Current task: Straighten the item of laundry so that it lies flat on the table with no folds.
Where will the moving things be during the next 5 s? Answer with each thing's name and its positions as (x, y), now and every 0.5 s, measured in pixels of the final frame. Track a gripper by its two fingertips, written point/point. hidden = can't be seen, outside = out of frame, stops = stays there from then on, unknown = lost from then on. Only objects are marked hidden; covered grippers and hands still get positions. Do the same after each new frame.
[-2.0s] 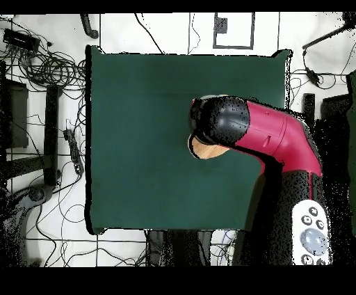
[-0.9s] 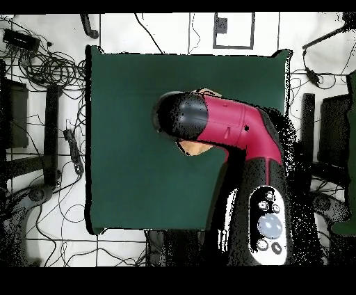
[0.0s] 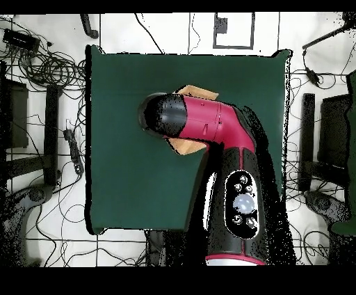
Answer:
orange towel: (186, 119) (186, 117) (185, 117) (184, 121) (183, 121) (181, 119) (180, 117) stops
gripper: (175, 109)/(175, 109) (175, 107)/(175, 107) (174, 108)/(174, 108) (171, 114)/(171, 114) (171, 117)/(171, 117) (167, 114)/(167, 114) (162, 109)/(162, 109) (165, 108)/(165, 108) (164, 106)/(164, 106) (163, 105)/(163, 105) (160, 102)/(160, 102)

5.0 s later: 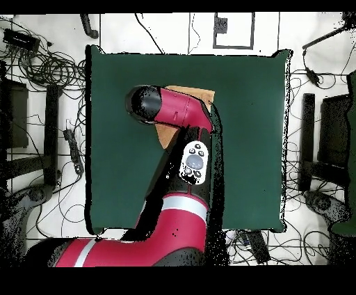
gripper: (160, 103)/(160, 103) (152, 101)/(152, 101) (149, 100)/(149, 100) (149, 99)/(149, 99) (148, 99)/(148, 99) (147, 99)/(147, 99) (147, 102)/(148, 102) (142, 101)/(153, 104) stops

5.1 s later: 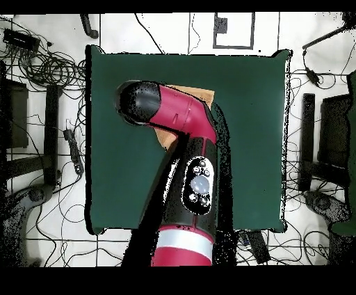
gripper: (143, 98)/(155, 103) (157, 93)/(169, 99) (172, 93)/(184, 98) (181, 100)/(194, 104) (189, 104)/(202, 107) (191, 102)/(204, 105) (189, 100)/(202, 101) (181, 100)/(194, 99) (179, 98)/(192, 97) (181, 101)/(193, 100) (179, 106)/(191, 103)

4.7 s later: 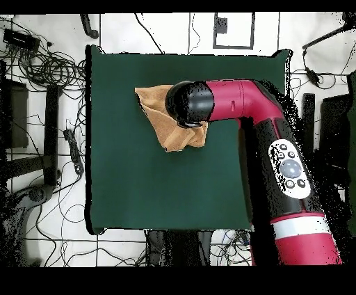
gripper: (181, 103)/(193, 101) (178, 107)/(190, 103) (177, 108)/(188, 102) (177, 108)/(189, 102) (184, 108)/(195, 103) (186, 111)/(198, 106) (187, 112)/(198, 107) (186, 113)/(197, 108) (187, 114)/(198, 109) (186, 116)/(197, 111) (182, 117)/(193, 112)

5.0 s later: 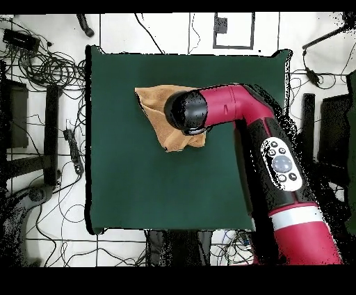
gripper: (182, 117)/(193, 112) (178, 118)/(189, 112) (180, 120)/(191, 114) (180, 121)/(191, 115) (181, 122)/(191, 116) (182, 122)/(192, 117) (183, 123)/(194, 117) (184, 125)/(194, 120) (183, 126)/(193, 120) (179, 126)/(188, 120) (180, 127)/(189, 121)

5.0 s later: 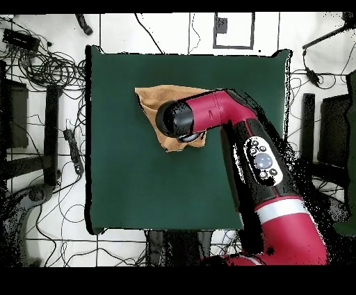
gripper: (180, 127)/(189, 121) (178, 130)/(188, 124) (176, 134)/(185, 128) (175, 135)/(184, 129) (180, 132)/(180, 132) (180, 132)/(180, 132) (180, 132)/(180, 132) (178, 132)/(178, 132) (172, 130)/(172, 130) (163, 127)/(163, 127) (161, 134)/(161, 134)

